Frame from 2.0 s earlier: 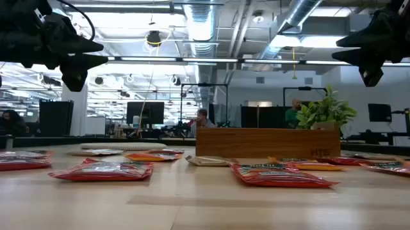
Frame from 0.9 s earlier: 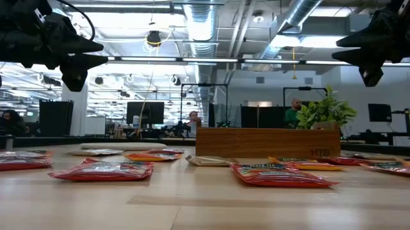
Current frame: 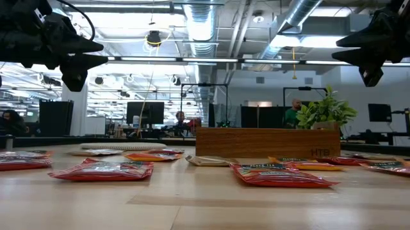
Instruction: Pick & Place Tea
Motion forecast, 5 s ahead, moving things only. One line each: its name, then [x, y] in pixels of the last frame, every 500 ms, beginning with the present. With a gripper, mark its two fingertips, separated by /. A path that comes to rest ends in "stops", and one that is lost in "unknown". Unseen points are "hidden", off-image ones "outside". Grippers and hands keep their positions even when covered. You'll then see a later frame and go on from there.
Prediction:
robot's right gripper: [336, 46]/[332, 55] [335, 46]/[332, 55] [335, 25]/[331, 37] [342, 9]/[340, 17] [378, 63]/[378, 67] [376, 74]/[380, 78] [357, 96]/[374, 100] [355, 122]/[378, 121] [339, 137]/[363, 136] [346, 147]/[375, 149] [356, 152]/[388, 154]

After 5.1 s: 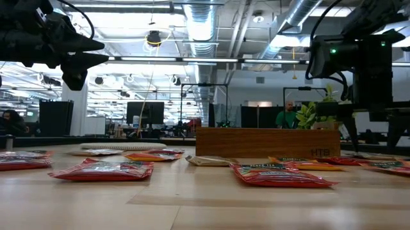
tan tea packet: [373, 157] [376, 156] [379, 155] [382, 154] [340, 116] [305, 89] [300, 103] [299, 115] [300, 117] [294, 125] [297, 137]
robot's right gripper: [358, 152]/[389, 153] [370, 158]/[402, 159] [378, 160]/[393, 161] [378, 155]/[379, 155] [365, 128]/[365, 128] [297, 83]/[297, 83] [297, 100]/[297, 100] [299, 107]/[299, 107] [301, 108]/[301, 108] [298, 108]/[305, 110] [300, 89]/[309, 90]

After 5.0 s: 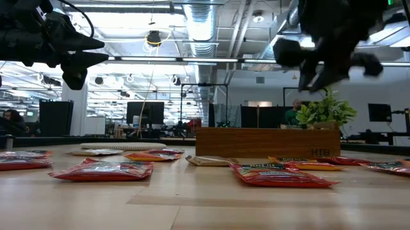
robot's right gripper: [300, 89]/[309, 90] [365, 65]/[373, 65] outside outside outside outside outside outside outside outside outside

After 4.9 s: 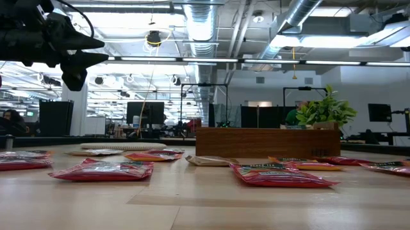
robot's right gripper: outside outside outside outside outside outside outside outside outside outside [312, 67]/[312, 67]

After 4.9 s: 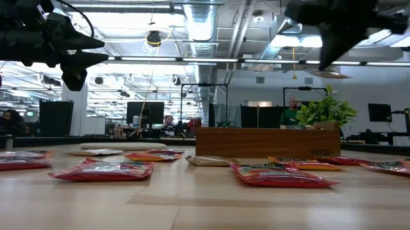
tan tea packet: [329, 74] [299, 87] [300, 112] [299, 121] [299, 123] [298, 129] [298, 134] [297, 137] stops
robot's right gripper: [321, 68]/[321, 68] [303, 80]/[303, 80] [303, 101]/[303, 101] [304, 110]/[304, 110] [306, 112]/[306, 112] [304, 112]/[311, 113] [293, 86]/[300, 87] [253, 54]/[258, 54] [225, 80]/[227, 81] [221, 113]/[222, 114] [214, 125]/[216, 126]

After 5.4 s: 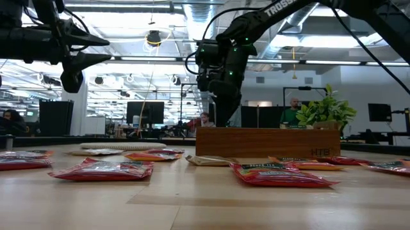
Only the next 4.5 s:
tan tea packet: hidden hidden hidden hidden hidden hidden hidden [226, 122] [230, 92] [251, 68]
robot's right gripper: [218, 126]/[219, 127] [219, 127]/[222, 128] [220, 140]/[224, 140] [221, 148]/[225, 148] [222, 149]/[224, 149] [217, 136]/[217, 136] [222, 128]/[222, 128] [228, 112]/[228, 112] [235, 85]/[235, 85] [249, 40]/[249, 40]

